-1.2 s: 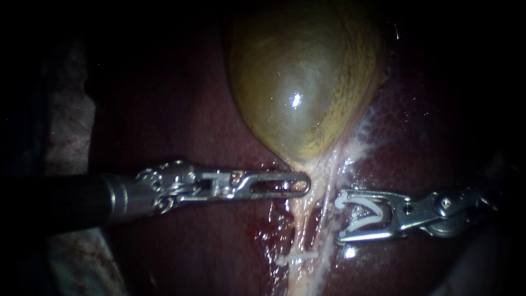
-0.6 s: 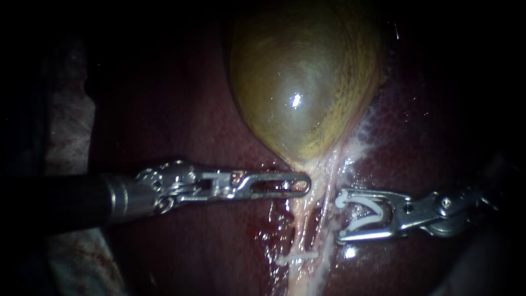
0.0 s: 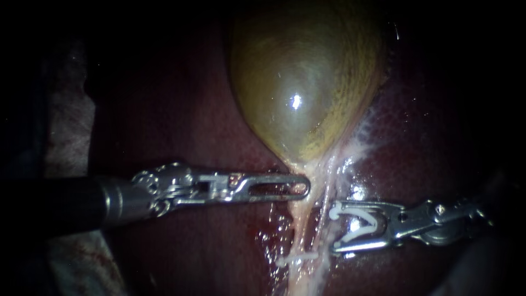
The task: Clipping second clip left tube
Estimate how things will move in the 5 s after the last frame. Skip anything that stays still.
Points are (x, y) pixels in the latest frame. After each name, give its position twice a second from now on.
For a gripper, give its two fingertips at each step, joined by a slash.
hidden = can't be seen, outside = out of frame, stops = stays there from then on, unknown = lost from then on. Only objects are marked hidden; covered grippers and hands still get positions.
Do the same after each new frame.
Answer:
white surgical clip: (355, 224) (351, 227) (344, 228) (332, 231) (315, 236) (305, 241) (302, 242) (293, 245) (283, 252) stops
pale cystic duct tube: (301, 228) (297, 230) (291, 233) (282, 232) stops
left gripper: (310, 186)/(307, 190) (305, 190)/(303, 194) (298, 196)/(295, 200) (283, 194)/(280, 198) (279, 194)/(276, 198) (279, 196)/(277, 200) (280, 197)/(278, 201) stops
right gripper: (335, 203)/(334, 251) (331, 205)/(329, 252) (325, 206)/(321, 252) (312, 210)/(309, 255) (298, 217)/(292, 259) (290, 223)/(283, 262) (286, 226)/(280, 263) (277, 229)/(272, 264) (267, 235)/(261, 269) (265, 240)/(260, 268) (264, 243)/(262, 263)

